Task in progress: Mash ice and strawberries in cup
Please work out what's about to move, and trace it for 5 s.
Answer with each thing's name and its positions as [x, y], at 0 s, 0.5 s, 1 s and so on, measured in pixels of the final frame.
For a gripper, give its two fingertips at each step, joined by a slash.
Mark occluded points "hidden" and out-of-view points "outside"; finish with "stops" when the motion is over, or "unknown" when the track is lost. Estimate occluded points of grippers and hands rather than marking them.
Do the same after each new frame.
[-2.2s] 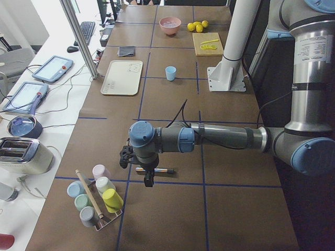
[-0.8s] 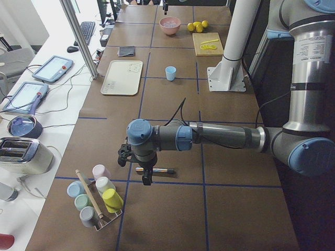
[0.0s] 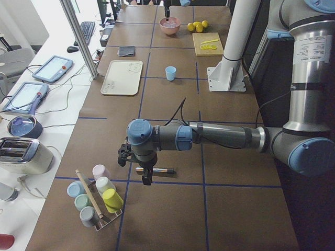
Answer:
clear ice cube: [169, 24] [169, 24] [169, 24] [168, 24] [168, 24] [165, 23] [160, 23] [160, 33] [165, 50] [169, 61] hidden
robot's right gripper: [167, 21]/[166, 17] [167, 23]/[166, 19] [168, 24]/[167, 20] [168, 25]/[167, 21] [168, 24]/[167, 22] [166, 23]/[166, 21] [158, 19]/[157, 18] [158, 35]/[158, 33] [165, 53]/[165, 51] [168, 64]/[169, 62] [170, 68]/[170, 65]

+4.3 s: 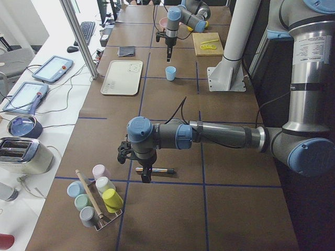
robot's right gripper: [168, 62]/[168, 60] [169, 67]/[169, 65] [171, 70]/[171, 65] [166, 66]/[167, 58] [163, 48]/[162, 41] [165, 29]/[162, 23] [170, 23]/[166, 18] [170, 25]/[166, 22] [172, 26]/[168, 23] stops

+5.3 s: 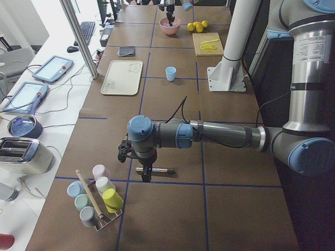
clear ice cube: [171, 25] [166, 23] [162, 25] [158, 36] [160, 46] [166, 55] [171, 64] hidden hidden hidden hidden
robot's right gripper: [171, 26]/[170, 26] [168, 24]/[167, 23] [160, 23]/[160, 22] [156, 34]/[156, 34] [159, 52]/[160, 51] [168, 62]/[168, 61] [172, 66]/[172, 64] [172, 67]/[173, 63] [169, 63]/[170, 57] [167, 50]/[167, 44] [169, 34]/[168, 28]

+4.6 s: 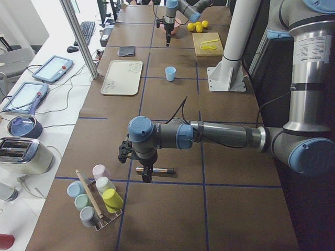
clear ice cube: hidden hidden [174, 24] [174, 24] [174, 24] [174, 24] [174, 24] [171, 25] [165, 26] [164, 40] [163, 57]
robot's right gripper: [167, 46]/[167, 40] [170, 31]/[168, 25] [173, 24]/[170, 18] [173, 22]/[169, 17] [173, 23]/[170, 18] [174, 24]/[171, 20] [175, 25]/[172, 22] [173, 24]/[172, 23] [165, 25]/[165, 24] [161, 42]/[161, 41] [163, 58]/[163, 57]

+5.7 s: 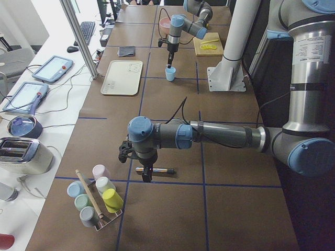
robot's left gripper: [150, 179]/[153, 161] [150, 179]/[153, 160] [149, 178]/[153, 159] [148, 176]/[152, 158] [143, 174]/[148, 156] [140, 172]/[146, 154] [138, 170]/[145, 152] [136, 167]/[143, 150] [144, 154]/[149, 139] [157, 145]/[159, 131] [165, 141]/[166, 129]
robot's right gripper: [169, 68]/[169, 67] [171, 70]/[172, 66] [166, 66]/[168, 60] [155, 49]/[155, 43] [154, 28]/[152, 23] [162, 11]/[159, 6] [169, 3]/outside stops

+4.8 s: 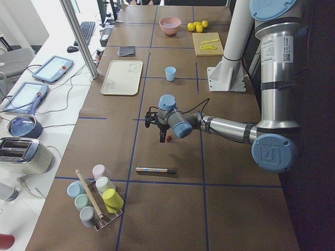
red strawberry: [169, 139] [169, 139] [169, 139] [169, 139] [169, 118] [169, 96] [170, 77] [173, 63] hidden hidden hidden
robot's left gripper: [162, 142]/[163, 129] [167, 142]/[168, 130] [168, 144]/[169, 132] [168, 142]/[169, 136] [168, 134]/[168, 130] [167, 106]/[167, 102] [171, 75]/[171, 72] [173, 61]/[173, 58] [172, 59]/[172, 57] [172, 60]/[172, 53] [172, 67]/[172, 58]

